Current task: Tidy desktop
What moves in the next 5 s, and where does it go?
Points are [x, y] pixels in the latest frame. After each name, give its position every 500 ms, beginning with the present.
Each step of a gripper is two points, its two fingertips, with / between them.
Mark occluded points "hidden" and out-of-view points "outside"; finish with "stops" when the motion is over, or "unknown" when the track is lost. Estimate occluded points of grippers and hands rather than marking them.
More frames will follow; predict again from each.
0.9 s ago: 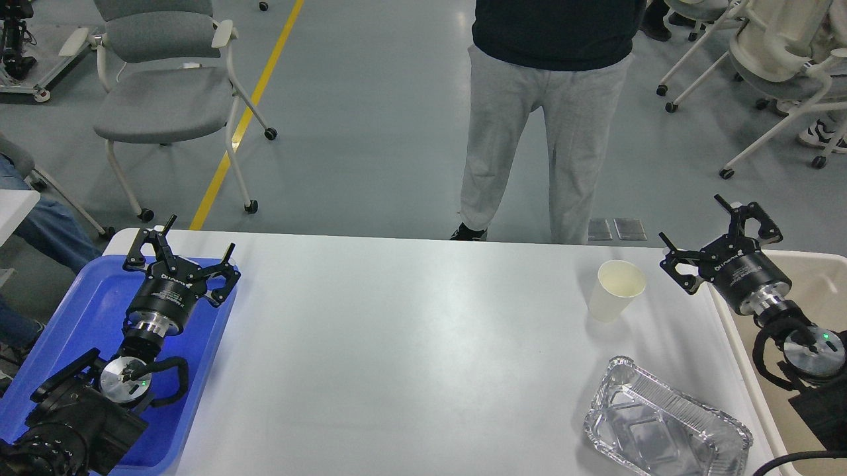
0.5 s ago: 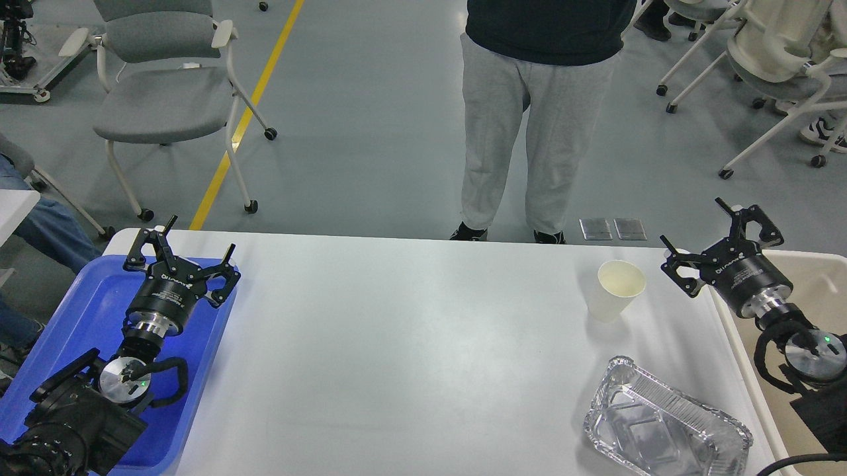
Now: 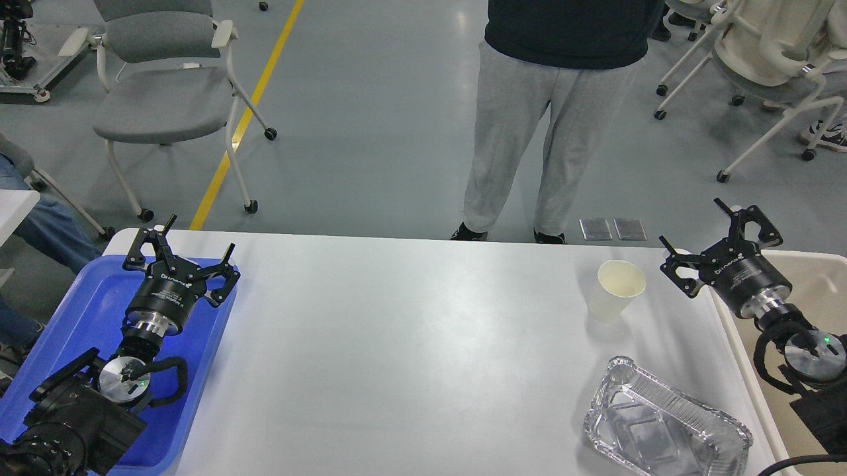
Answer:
robot's right gripper: [715, 192]/[663, 226] [710, 190]/[659, 224] [725, 160]/[674, 202] [790, 111]/[739, 167] [785, 93]/[749, 155] [685, 169]/[701, 214] [621, 230]/[656, 256] [619, 246]/[659, 267] [603, 253]/[642, 273] [613, 264]/[633, 274] [626, 273]/[626, 273]

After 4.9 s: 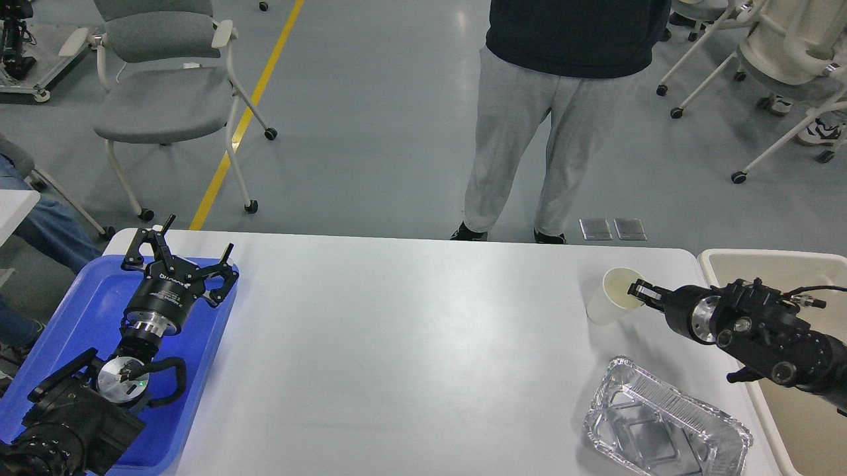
white paper cup: [614, 296] [621, 278] [679, 219] [774, 187] hidden [844, 311] [834, 335] hidden hidden hidden hidden
robot's right gripper: [626, 272]/[626, 272] [631, 261]/[631, 261] [695, 199]/[695, 199] [787, 151]/[787, 151] outside outside outside outside/[840, 402] outside outside [803, 104]/[747, 159]

